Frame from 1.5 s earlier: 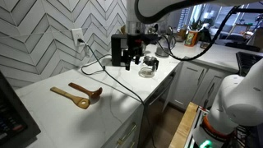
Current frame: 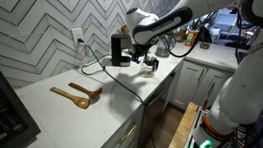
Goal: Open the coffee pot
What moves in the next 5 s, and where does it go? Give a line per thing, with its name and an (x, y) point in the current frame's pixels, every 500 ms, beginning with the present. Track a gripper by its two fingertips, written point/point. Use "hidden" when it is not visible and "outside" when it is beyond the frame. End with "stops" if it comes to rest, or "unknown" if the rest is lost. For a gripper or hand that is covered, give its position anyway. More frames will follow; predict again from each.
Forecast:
gripper: (146, 56)/(138, 63) (150, 56)/(142, 63) (153, 57)/(144, 63) (154, 56)/(145, 63) (154, 57)/(146, 64) (155, 58)/(146, 64) (155, 58)/(147, 64) (155, 58)/(147, 64) (154, 58)/(146, 65) (154, 58)/(146, 64) (155, 56)/(147, 62)

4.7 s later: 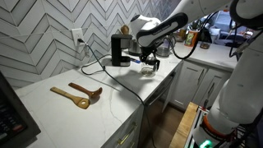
gripper: (154, 57)/(146, 64) (155, 55)/(147, 61) (156, 52)/(148, 59) (158, 50)/(150, 57) (161, 48)/(153, 55) (163, 47)/(155, 54) (165, 46)/(157, 53) (166, 45)/(157, 52) (165, 42)/(155, 48) (162, 42)/(151, 46) (161, 42)/(150, 45)

